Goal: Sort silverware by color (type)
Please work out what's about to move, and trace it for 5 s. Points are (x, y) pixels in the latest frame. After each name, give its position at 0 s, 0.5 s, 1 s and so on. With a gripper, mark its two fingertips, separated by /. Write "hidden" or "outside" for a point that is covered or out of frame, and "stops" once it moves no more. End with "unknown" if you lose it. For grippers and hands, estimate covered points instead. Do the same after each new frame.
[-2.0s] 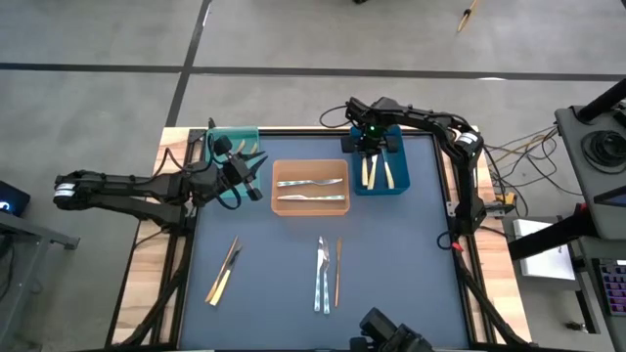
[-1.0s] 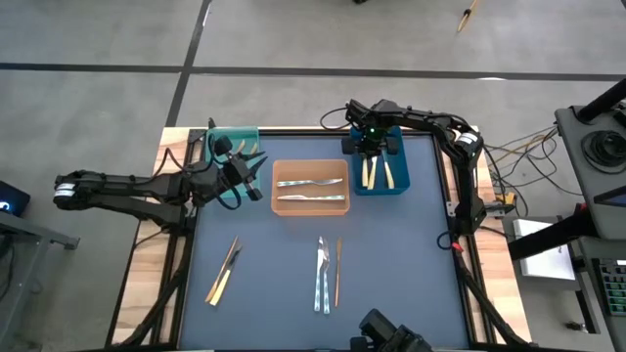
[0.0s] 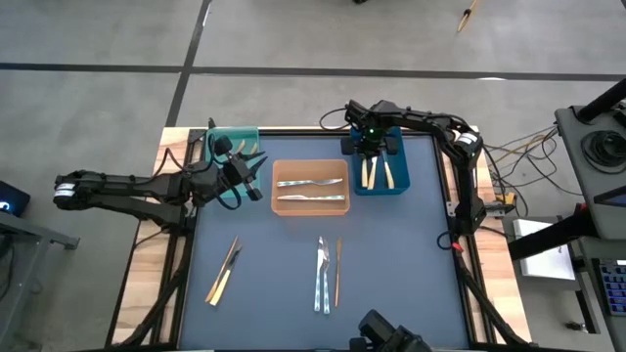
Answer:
robot's left gripper: (265, 153)/(267, 156) (264, 154)/(265, 157) (244, 158)/(245, 161) (239, 158)/(240, 161) (239, 158)/(240, 161) (247, 160)/(248, 163) (259, 160)/(260, 163) (268, 169)/(269, 172) (268, 191)/(269, 193) (260, 216)/(262, 218) (247, 232)/(249, 234)
robot's right gripper: (363, 159)/(364, 159) (362, 165)/(363, 165) (362, 164)/(363, 164) (362, 164)/(363, 164) (359, 162)/(365, 162) (360, 150)/(366, 149) (361, 151)/(366, 148) (347, 172)/(350, 168) (344, 178)/(346, 175) stops

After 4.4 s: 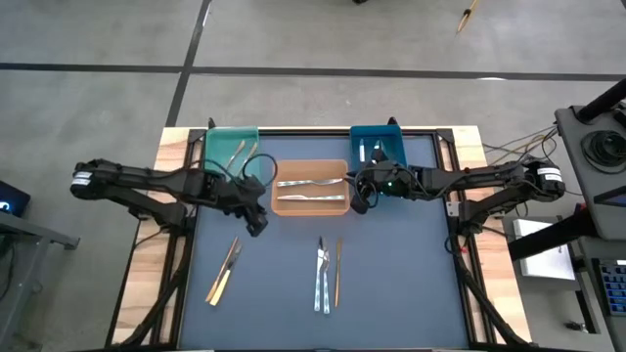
copper knife: (222, 269) (222, 269) (222, 269) (222, 269) (222, 269) (221, 269) (217, 267) (213, 265) (216, 258) (223, 249) (259, 228)
robot's left gripper: (264, 211)/(265, 213) (251, 231)/(253, 233) (237, 233)/(239, 235) (228, 234)/(230, 236) (230, 237)/(235, 241) (230, 238)/(236, 244) (230, 238)/(235, 242) (234, 237)/(234, 238) (237, 233)/(237, 233) (245, 228)/(245, 228) (281, 209)/(281, 209)

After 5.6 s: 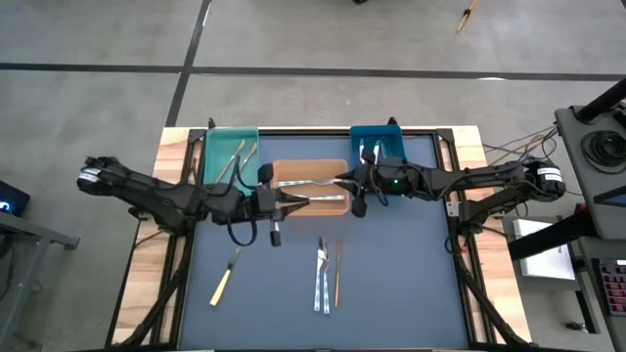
copper knife: (297, 206) (314, 201) (317, 195) (320, 189) (321, 186) (323, 186) (327, 190) (331, 196) stops
robot's left gripper: (309, 200)/(309, 200) (322, 197)/(322, 197) (323, 185)/(323, 185) (326, 175)/(326, 175) (326, 173)/(326, 173) (322, 171)/(327, 179) (318, 181)/(322, 194) (325, 184)/(329, 198) (340, 193)/(341, 206) (339, 194)/(340, 195) (339, 193)/(339, 194)
robot's right gripper: (334, 182)/(335, 178) (330, 195)/(330, 190) (322, 200)/(321, 184) (316, 196)/(316, 180) (316, 184)/(316, 181) (317, 183)/(317, 182) (328, 191)/(328, 190) (327, 200)/(327, 199) stops

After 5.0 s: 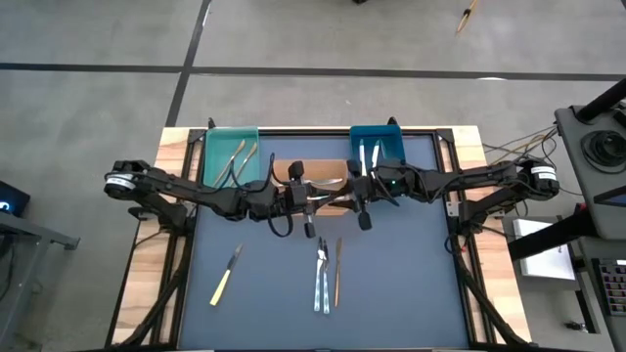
copper knife: (331, 198) (324, 186) (290, 170) (267, 160) (263, 160) (257, 160) (261, 157) (255, 157) stops
robot's left gripper: (339, 193)/(339, 194) (328, 184)/(328, 184) (291, 172)/(291, 172) (270, 155)/(270, 155) (267, 156)/(267, 156) (262, 155)/(262, 155) (266, 153)/(266, 153) (260, 150)/(260, 150) (258, 152)/(258, 152) stops
robot's right gripper: (328, 204)/(327, 199) (330, 203)/(329, 189) (332, 202)/(331, 188) (332, 201)/(331, 187) (333, 201)/(331, 187) (332, 198)/(332, 185) (333, 199)/(332, 185) (333, 198)/(332, 184) (329, 190)/(331, 177) stops

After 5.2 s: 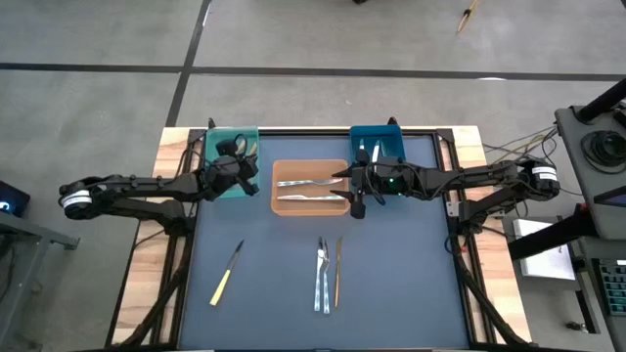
robot's left gripper: (257, 155)/(257, 156) (255, 156)/(257, 160) (254, 155)/(257, 161) (252, 156)/(257, 162) (248, 162)/(253, 168) (237, 169)/(244, 174) (238, 167)/(246, 169) (231, 161)/(239, 162) (232, 162)/(239, 166) (230, 162)/(237, 166) (248, 162)/(255, 167)

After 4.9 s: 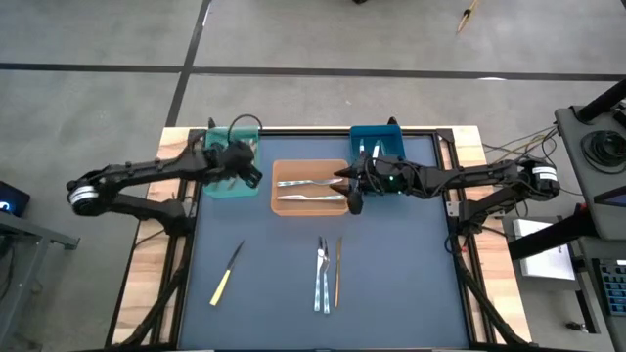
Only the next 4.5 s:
yellow-handled knife: (227, 276) (227, 276) (227, 276) (227, 276) (227, 276) (226, 276) (226, 277) (240, 273) (263, 267) (286, 261)
robot's left gripper: (242, 160)/(249, 165) (263, 180)/(268, 188) (262, 232)/(264, 239) (230, 255)/(235, 262) (222, 263)/(227, 270) (223, 270)/(228, 278) (226, 273)/(228, 276) (230, 274)/(230, 274) (266, 262)/(266, 262) (293, 252)/(293, 253)
robot's right gripper: (329, 186)/(333, 175) (327, 221)/(330, 213) (336, 246)/(341, 235) (344, 254)/(349, 243) (344, 257)/(348, 245) (342, 257)/(346, 245) (337, 257)/(342, 245) (337, 262)/(342, 249) (331, 272)/(333, 258) (320, 278)/(321, 262)

